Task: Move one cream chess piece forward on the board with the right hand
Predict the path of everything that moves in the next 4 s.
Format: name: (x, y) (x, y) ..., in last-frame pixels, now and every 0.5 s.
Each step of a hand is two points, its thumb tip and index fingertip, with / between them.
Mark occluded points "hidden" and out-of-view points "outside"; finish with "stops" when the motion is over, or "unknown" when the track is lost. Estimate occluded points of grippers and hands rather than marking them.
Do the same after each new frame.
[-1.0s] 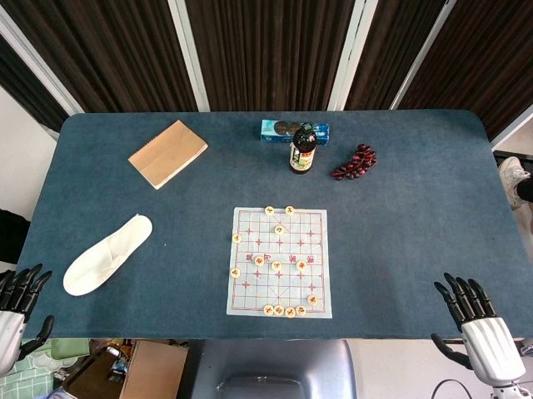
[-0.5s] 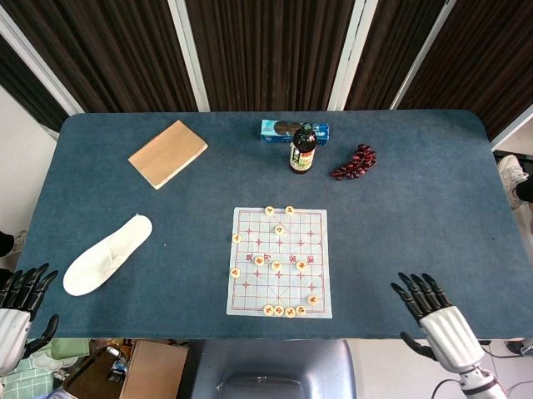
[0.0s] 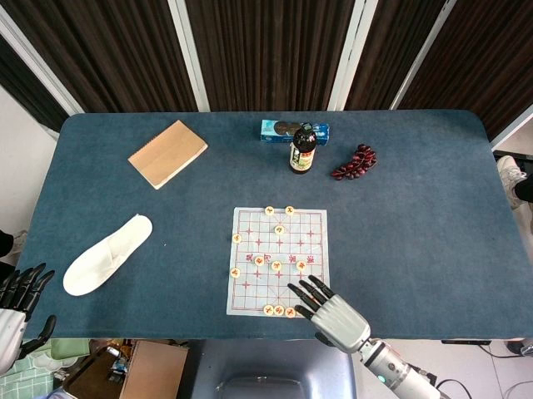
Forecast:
cream chess piece with red character: (290, 313) (290, 313) (290, 313) (290, 313) (290, 311) (287, 305) (281, 298) stops
right robot hand: (316, 335)/(296, 308) (301, 325)/(283, 301) (297, 319)/(283, 297) (295, 318)/(281, 298) (294, 316)/(281, 297) (290, 310)/(278, 289) (284, 302)/(272, 281) (282, 302)/(268, 278) (325, 302)/(311, 264)

